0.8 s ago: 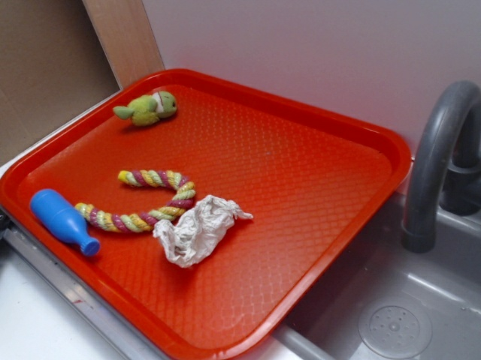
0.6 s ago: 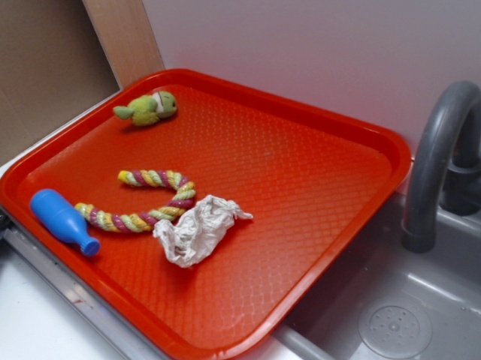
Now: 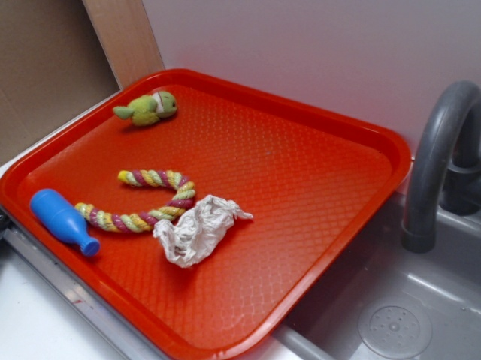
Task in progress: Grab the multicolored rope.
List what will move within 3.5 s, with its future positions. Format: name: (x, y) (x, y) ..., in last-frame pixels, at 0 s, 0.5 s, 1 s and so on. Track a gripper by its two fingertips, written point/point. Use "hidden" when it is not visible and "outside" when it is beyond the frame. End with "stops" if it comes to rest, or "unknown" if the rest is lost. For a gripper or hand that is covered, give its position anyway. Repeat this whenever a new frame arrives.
robot's right gripper: outside outside outside/(18, 32) (45, 69)/(48, 97) (81, 123)/(81, 160) (106, 183)/(104, 224) (123, 214)/(124, 250) (95, 197)/(100, 215)

